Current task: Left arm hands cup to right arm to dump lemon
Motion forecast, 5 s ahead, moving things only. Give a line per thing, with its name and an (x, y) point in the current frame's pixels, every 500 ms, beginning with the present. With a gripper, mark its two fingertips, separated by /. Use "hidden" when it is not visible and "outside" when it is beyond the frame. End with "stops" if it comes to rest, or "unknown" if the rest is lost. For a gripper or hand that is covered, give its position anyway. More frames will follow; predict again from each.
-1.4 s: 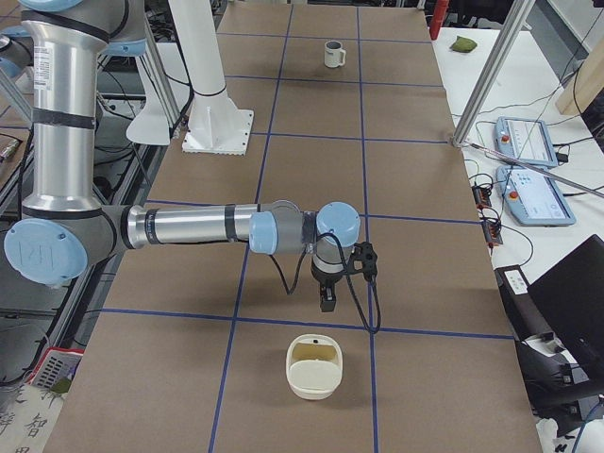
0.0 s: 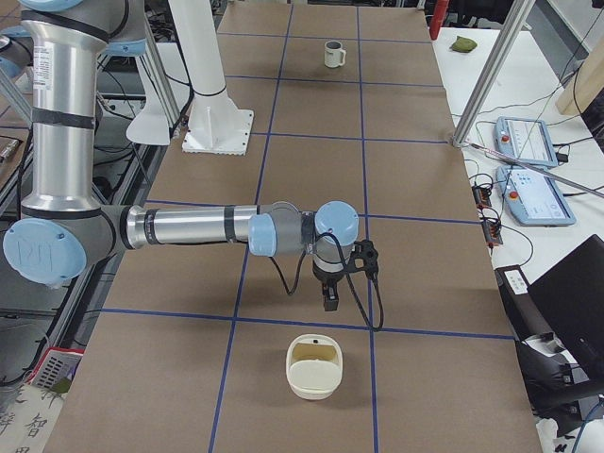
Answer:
robot's left gripper: outside (336, 2)/(332, 8) (339, 14)/(334, 20) (338, 28)/(331, 35) (341, 35)/(333, 42) (341, 39)/(334, 46) (339, 43)/(332, 49) (337, 47)/(331, 52) (336, 51)/(335, 53) (337, 46)/(337, 47) (337, 44)/(337, 45)
robot's right gripper: (323, 273)/(328, 304) (325, 265)/(331, 296) (323, 263)/(331, 294) (321, 263)/(329, 293) (320, 264)/(328, 294) (320, 264)/(328, 295) (319, 265)/(328, 295) (319, 265)/(327, 295) (319, 265)/(328, 295) (319, 264)/(328, 294) (327, 256)/(337, 285)

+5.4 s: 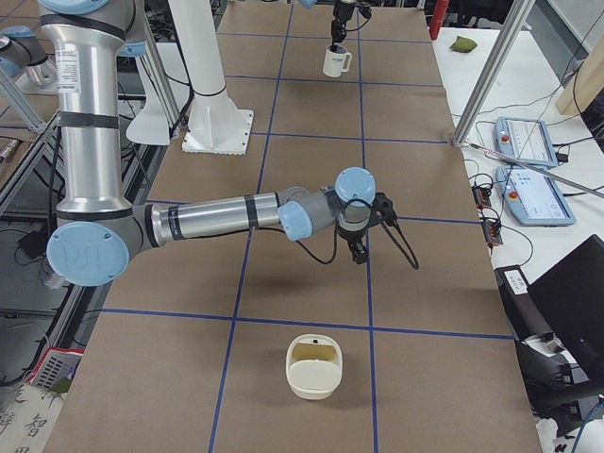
white mug: (336, 62) (342, 74) (347, 86) (352, 96) (352, 97) (352, 98) (348, 102) (345, 104) (343, 104) (341, 103) (338, 103)
robot's left gripper: (333, 54)/(333, 55) (339, 69)/(340, 70) (346, 80)/(346, 80) (346, 88)/(347, 89) (346, 90)/(347, 90) (346, 90)/(347, 91) (341, 94)/(342, 94) (339, 96)/(339, 96) (337, 96)/(338, 97) (334, 97)/(335, 98) (332, 96)/(332, 97)
robot's right gripper: (342, 234)/(355, 260) (359, 206)/(372, 226) (358, 170)/(372, 189) (345, 148)/(360, 164) (333, 130)/(346, 145) (323, 115)/(335, 129) (323, 111)/(334, 125) (325, 107)/(335, 120) (326, 104)/(337, 117) stops

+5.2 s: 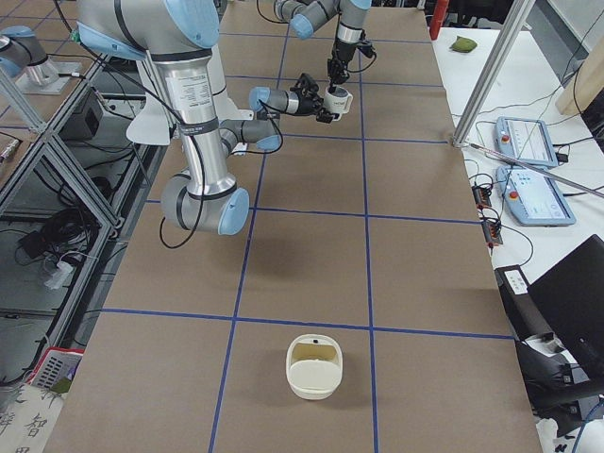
white mug: (337, 103) (335, 103) (334, 103) (333, 103) (334, 101) (336, 111) (339, 137) (341, 169) (340, 213) (338, 248) (333, 274)
yellow-green lemon: hidden hidden hidden hidden hidden hidden (336, 137) (337, 169) (336, 217) hidden hidden
robot's left gripper: (331, 96)/(331, 96) (328, 96)/(328, 97) (326, 97)/(326, 98) (325, 97)/(325, 98) (326, 85)/(333, 93) (337, 65)/(348, 74) (340, 62)/(351, 71) (339, 63)/(350, 72) stops
robot's right gripper: (328, 103)/(338, 117) (328, 105)/(338, 119) (328, 104)/(338, 118) (329, 104)/(338, 117) (330, 103)/(339, 116) (333, 104)/(340, 122) (339, 131)/(345, 152) (343, 161)/(348, 185) (344, 199)/(347, 226) (337, 243)/(337, 272) (336, 274)/(330, 303)

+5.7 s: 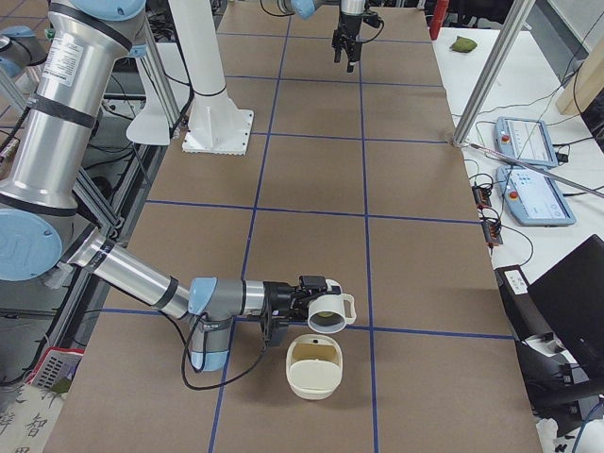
white mug: (327, 308) (325, 314) (323, 321) (320, 327) (318, 331) (316, 333) (314, 333) (319, 324) (337, 301) (365, 270) (393, 239)
robot's right gripper: (341, 292)/(330, 311) (344, 304)/(331, 314) (340, 315)/(326, 316) (337, 324)/(324, 318) (336, 331)/(324, 319) (334, 334)/(323, 318) (329, 339)/(319, 320) (334, 325)/(323, 309) (354, 297)/(340, 292) (380, 266)/(364, 272) (407, 229)/(394, 248)

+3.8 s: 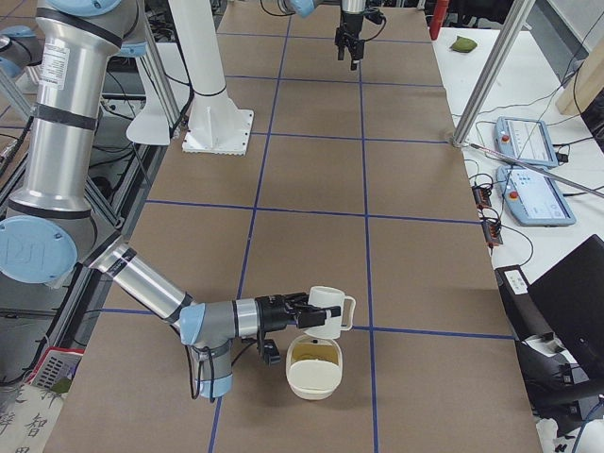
white mug: (327, 312) (355, 281) (383, 250) (407, 214) (412, 152) (392, 117) (374, 103) (364, 96) (357, 91) stops
robot's left gripper: (341, 65)/(353, 74) (341, 65)/(352, 74) (342, 63)/(353, 73) (347, 59)/(358, 68) (352, 56)/(362, 66) (356, 53)/(366, 63) (355, 54)/(365, 64) (357, 56)/(367, 67) (358, 61)/(368, 72) (352, 68)/(360, 79) (346, 72)/(353, 81)
robot's right gripper: (344, 308)/(331, 298) (371, 277)/(355, 279) (400, 244)/(385, 258) (411, 194)/(405, 218) (408, 139)/(407, 164) (389, 112)/(391, 134) (371, 102)/(375, 120) (359, 96)/(363, 112) (354, 93)/(360, 105) stops

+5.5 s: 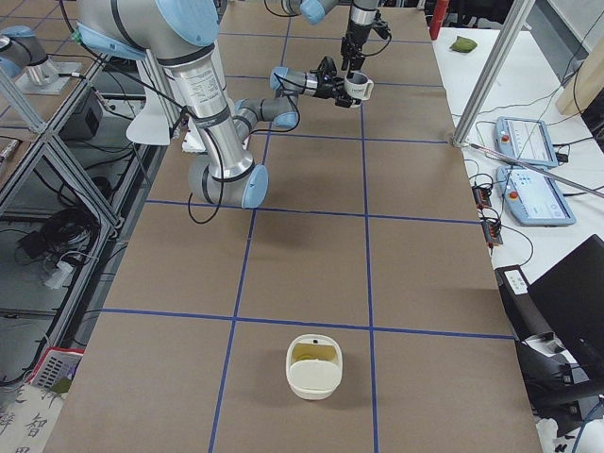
white mug: (357, 89) (356, 88) (356, 88) (355, 88) (354, 87) (353, 87) (353, 87) (357, 83) (362, 79) (362, 69) (362, 58)
robot's left gripper: (344, 75)/(349, 82) (344, 75)/(350, 83) (345, 76)/(350, 83) (345, 77)/(349, 83) (345, 77)/(349, 83) (347, 80)/(347, 80) (347, 79)/(347, 80) (351, 77)/(351, 77) (357, 71)/(358, 71) (367, 60)/(367, 61) (362, 49)/(363, 49)
robot's right gripper: (355, 89)/(360, 103) (355, 89)/(360, 102) (354, 89)/(360, 103) (353, 89)/(358, 103) (352, 88)/(357, 102) (352, 87)/(357, 101) (350, 87)/(356, 103) (344, 89)/(349, 105) (334, 90)/(340, 106) (332, 88)/(338, 104) (343, 100)/(351, 116)

